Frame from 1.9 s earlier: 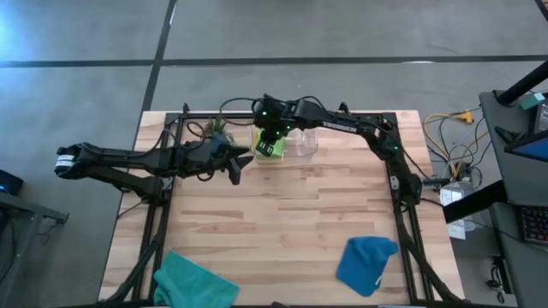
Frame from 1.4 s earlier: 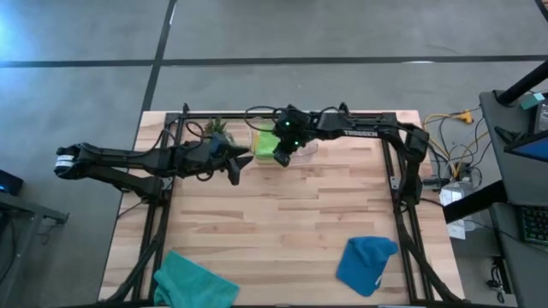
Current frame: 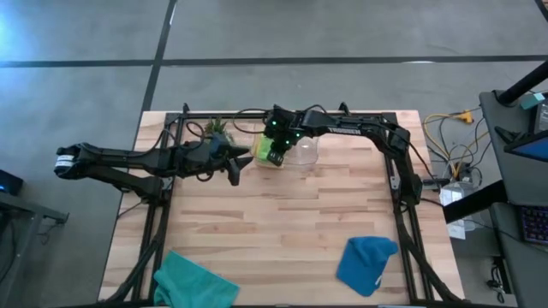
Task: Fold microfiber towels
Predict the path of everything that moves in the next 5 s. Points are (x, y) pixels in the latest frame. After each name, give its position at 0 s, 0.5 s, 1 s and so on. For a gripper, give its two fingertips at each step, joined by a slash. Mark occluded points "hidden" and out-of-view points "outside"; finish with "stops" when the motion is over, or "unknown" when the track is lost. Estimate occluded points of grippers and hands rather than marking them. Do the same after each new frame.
robot's left gripper: (249, 150)/(253, 157) (249, 149)/(253, 156) (249, 149)/(253, 156) (248, 146)/(253, 153) (258, 145)/(262, 152) (268, 151)/(272, 157) (268, 151)/(272, 157) (267, 151)/(272, 158) (268, 152)/(272, 158) (270, 156)/(273, 163) (271, 158)/(274, 165)
robot's right gripper: (271, 152)/(271, 152) (272, 158)/(272, 158) (274, 139)/(274, 139) (302, 155)/(302, 155) (356, 215)/(355, 214) (387, 238)/(382, 232) (384, 257)/(381, 248) (377, 269)/(376, 260) (381, 253)/(381, 248) (363, 236)/(363, 236) (381, 248)/(382, 242)

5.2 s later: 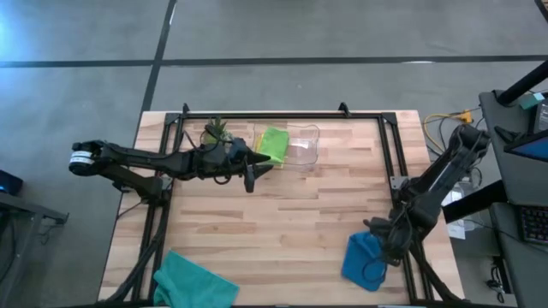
blue microfiber towel: (366, 261) (366, 261) (364, 258) (351, 244) (325, 219) (299, 194) (289, 189) (289, 194) (288, 191) (288, 185) (287, 180)
robot's left gripper: (271, 158)/(274, 165) (271, 160)/(274, 167) (271, 161)/(274, 168) (272, 164)/(274, 171) (274, 168)/(275, 175) (273, 166)/(275, 177) (270, 171)/(274, 179) (269, 172)/(270, 173) (270, 180)/(270, 184) (275, 180)/(278, 191) (281, 164)/(288, 176)
robot's right gripper: (385, 252)/(388, 242) (389, 253)/(390, 247) (373, 244)/(373, 244) (338, 213)/(338, 213) (306, 171)/(306, 171) (288, 174)/(288, 174) (284, 178)/(284, 178) (295, 184)/(295, 184) (295, 177)/(295, 177) (289, 165)/(289, 165) (290, 158)/(290, 158)

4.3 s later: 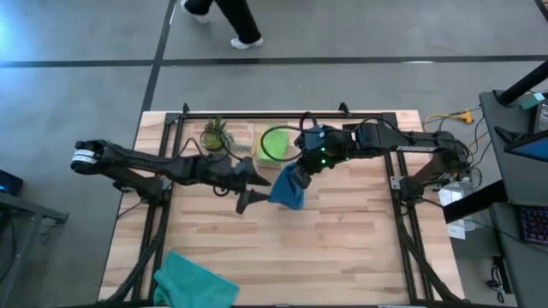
blue microfiber towel: (288, 187) (287, 182) (287, 177) (287, 175) (286, 178) (283, 180) (280, 182) (273, 187) (259, 210) (255, 222) (253, 229)
robot's left gripper: (271, 185)/(271, 196) (284, 172)/(289, 183) (277, 153)/(286, 164) (264, 150)/(275, 159) (261, 154)/(272, 164) (267, 167)/(267, 168) (260, 174)/(260, 174) (260, 184)/(260, 184) (258, 192)/(258, 192) (238, 217)/(238, 217) (235, 221)/(235, 221)
robot's right gripper: (290, 169)/(290, 169) (289, 160)/(289, 160) (289, 158)/(289, 158) (288, 161)/(288, 161) (290, 163)/(290, 163) (292, 166)/(292, 166) (300, 169)/(300, 169) (296, 173)/(297, 167) (275, 194)/(273, 185) (255, 214)/(250, 207) (252, 204)/(247, 197)

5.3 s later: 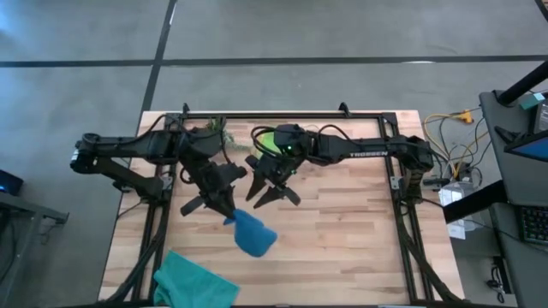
blue microfiber towel: (253, 233) (251, 228) (262, 228) (263, 226) (250, 215) (256, 187) (283, 200) (287, 194) (286, 207) (284, 210) (282, 210)
robot's left gripper: (236, 219)/(236, 219) (247, 215)/(247, 215) (244, 208)/(244, 208) (228, 206)/(228, 206) (229, 193)/(229, 193) (242, 175)/(242, 175) (262, 183)/(262, 183) (259, 189)/(259, 189) (256, 224)/(256, 224) stops
robot's right gripper: (255, 206)/(248, 200) (252, 200)/(245, 194) (269, 222)/(260, 220) (273, 222)/(265, 220) (262, 217)/(261, 217) (272, 184)/(272, 184) (295, 176)/(295, 176) (299, 189)/(299, 189) (294, 225)/(295, 223) (298, 220)/(303, 214) (302, 216)/(307, 210)

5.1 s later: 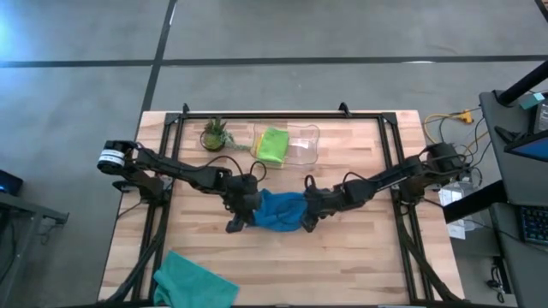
blue microfiber towel: (282, 210) (281, 210) (280, 202) (285, 187) (291, 173) (295, 194) (298, 214) (300, 214) (301, 212) stops
robot's left gripper: (255, 225)/(255, 225) (254, 224)/(254, 224) (249, 213)/(249, 213) (250, 165)/(250, 165) (257, 183)/(257, 183) (257, 231)/(257, 231) (264, 233)/(264, 233) (268, 219)/(268, 219) (271, 206)/(271, 206) (271, 202)/(271, 202) (273, 195)/(273, 195)
robot's right gripper: (299, 218)/(304, 213) (300, 219)/(300, 218) (306, 199)/(306, 199) (325, 165)/(325, 165) (331, 175)/(331, 175) (336, 229)/(336, 229) (335, 244)/(335, 244) (338, 236)/(338, 236) (337, 228)/(337, 228) (335, 216)/(335, 216) (336, 209)/(336, 209)

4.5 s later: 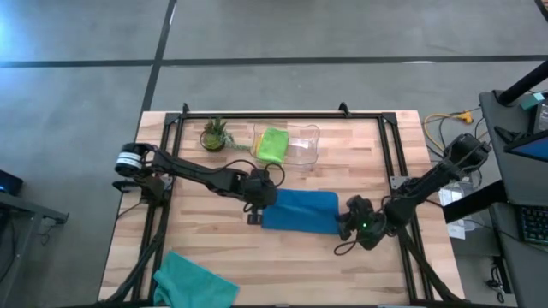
robot's left gripper: (271, 202)/(271, 202) (273, 196)/(273, 196) (272, 191)/(272, 191) (267, 182)/(269, 191) (262, 202)/(267, 207) (259, 203)/(265, 203) (264, 207)/(270, 207) (263, 209)/(270, 209) (266, 210)/(268, 210) (269, 210)/(269, 210) (281, 205)/(281, 205)
robot's right gripper: (335, 217)/(335, 217) (336, 210)/(336, 210) (335, 205)/(335, 205) (335, 199)/(338, 197) (328, 200)/(332, 195) (326, 203)/(330, 198) (321, 209)/(323, 202) (304, 213)/(306, 208) (293, 219)/(294, 214) stops

